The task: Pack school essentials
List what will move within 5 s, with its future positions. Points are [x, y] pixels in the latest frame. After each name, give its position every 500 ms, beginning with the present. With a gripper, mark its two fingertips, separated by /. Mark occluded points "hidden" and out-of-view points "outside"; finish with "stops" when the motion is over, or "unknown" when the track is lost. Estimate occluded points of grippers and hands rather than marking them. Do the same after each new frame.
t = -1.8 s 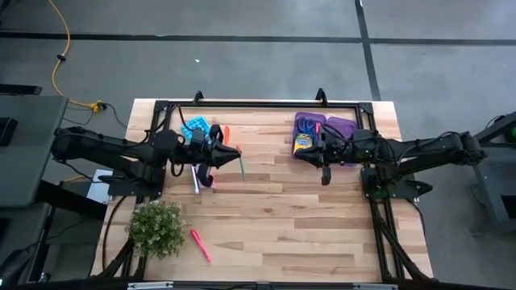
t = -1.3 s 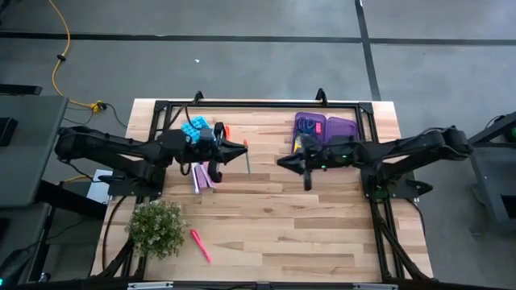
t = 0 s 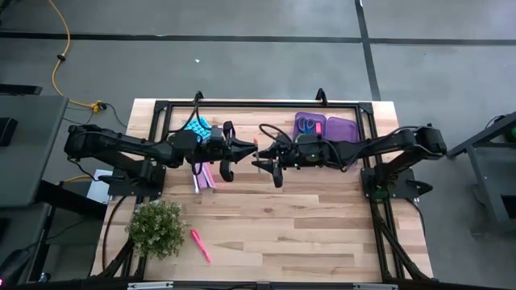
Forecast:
teal pencil with orange tip: [257, 156] [257, 156] [269, 156] [285, 158] [304, 157] [315, 147] [319, 143] stops
robot's left gripper: [257, 147]/[257, 147] [257, 147]/[257, 148] [256, 146]/[256, 150] [231, 145]/[230, 155] [224, 148]/[224, 154] [223, 147]/[223, 147] [223, 144]/[223, 144] stops
robot's right gripper: [251, 163]/[253, 156] [252, 164]/[252, 162] [256, 162]/[256, 162] [282, 157]/[282, 157] [298, 160]/[298, 160] [305, 132]/[305, 132] [320, 127]/[320, 127] [317, 137]/[317, 137] [316, 143]/[316, 143] [317, 144]/[319, 145] [315, 139]/[320, 139]

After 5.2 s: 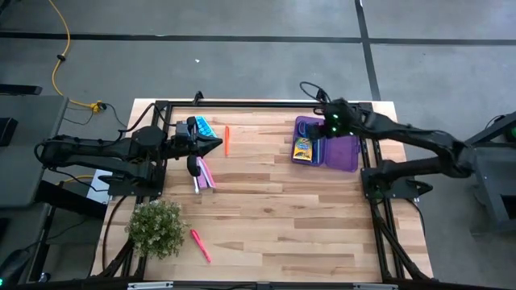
robot's left gripper: [222, 141]/[222, 141] [222, 141]/[222, 141] [222, 141]/[222, 141] [222, 141]/[222, 141] [222, 141]/[222, 141] [223, 139]/[223, 141] [229, 124]/[234, 136] [219, 134]/[231, 138] [222, 146]/[234, 147] [222, 148]/[229, 149] [224, 150]/[227, 150]
robot's right gripper: [307, 133]/[313, 132] [297, 138]/[300, 128] [297, 148]/[298, 136] [297, 154]/[297, 153] [306, 155]/[306, 155] [313, 154]/[313, 154] stops

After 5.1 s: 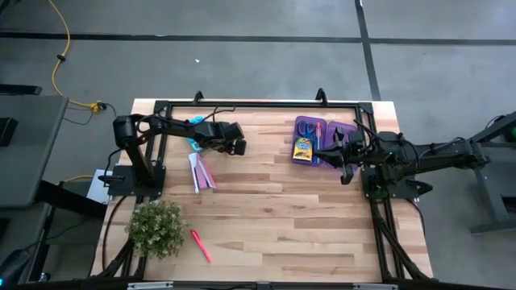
orange pen: [227, 141] [233, 133] [239, 124] [239, 133] [238, 146] [246, 161] [244, 166] [250, 167] [253, 166] [258, 162] [284, 154]
robot's left gripper: [225, 150]/[227, 150] [226, 145]/[227, 145] [237, 130]/[237, 130] [233, 146]/[233, 146] [235, 154]/[235, 154] [243, 171]/[242, 171] [239, 176]/[239, 176] [248, 175]/[248, 175] [248, 174]/[248, 174] [250, 166]/[248, 169] [225, 142]/[225, 150]
robot's right gripper: [313, 153]/[313, 153] [313, 153]/[313, 153] [313, 155]/[313, 155] [307, 157]/[307, 157] [295, 153]/[295, 153] [265, 165]/[263, 153] [252, 169]/[248, 155] [254, 168]/[249, 156] [252, 163]/[251, 161] [253, 159]/[252, 158] [274, 151]/[274, 151]

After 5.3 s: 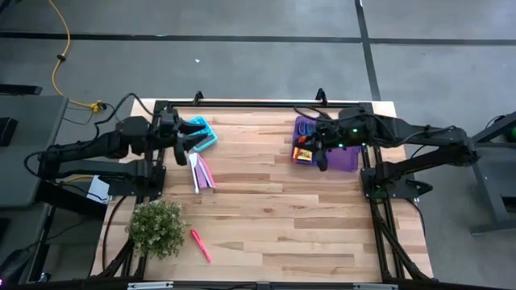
orange pen: [299, 150] [302, 147] [316, 141] [324, 138] [322, 141] [320, 143] stops
robot's left gripper: [206, 128]/[208, 135] [208, 137]/[208, 137] [210, 137]/[210, 137] [215, 140]/[215, 140] [215, 140]/[215, 140] [215, 139]/[215, 139] [215, 139]/[215, 139] [215, 140]/[215, 140] [215, 141]/[215, 141] [221, 145]/[221, 147] [224, 193]/[218, 206]
robot's right gripper: [294, 145]/[295, 145] [299, 142]/[299, 141] [313, 126]/[314, 125] [315, 130]/[316, 130] [315, 139]/[316, 139] [316, 137]/[319, 137] [314, 131]/[319, 130] [307, 139]/[309, 135] [309, 148]/[309, 141] stops

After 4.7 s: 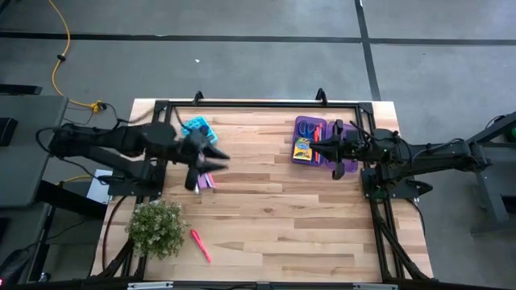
pink pen: [201, 246] [201, 246] hidden [201, 246] [201, 246] [201, 246] hidden hidden [295, 176] [298, 179] hidden
robot's left gripper: [229, 159]/[228, 166] [216, 216]/[207, 228] [214, 251]/[206, 262] [212, 252]/[203, 261] [210, 250]/[201, 258] [209, 253]/[209, 253] [222, 245]/[221, 245] [252, 203]/[252, 204] [253, 168]/[253, 169] stops
robot's right gripper: [309, 146]/[309, 145] [308, 144]/[308, 144] [307, 148]/[307, 148] [307, 149]/[307, 149] [307, 149]/[307, 149] [307, 149]/[307, 149] [307, 150]/[307, 150] [307, 152]/[307, 152] [307, 152]/[307, 152] [297, 152]/[297, 152] [300, 178]/[299, 169]

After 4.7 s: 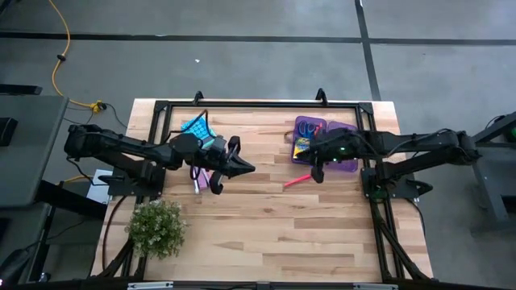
pink pen: [299, 180] hidden hidden hidden [304, 188] [293, 170] [284, 156] [291, 147] [310, 142] [319, 143] [318, 146]
robot's left gripper: [254, 169]/[254, 169] [256, 164]/[256, 164] [257, 158]/[257, 158] [257, 158]/[257, 158] [246, 148]/[246, 148] [239, 149]/[239, 149] [245, 153]/[245, 153] stops
robot's right gripper: [297, 158]/[297, 156] [299, 185]/[297, 174] [294, 189]/[292, 181] [295, 186]/[295, 185] [301, 186]/[301, 186] [286, 164]/[286, 164] [282, 149]/[282, 149] [282, 144]/[282, 144] [315, 130]/[315, 130] [317, 136]/[317, 136] [316, 142]/[318, 142]

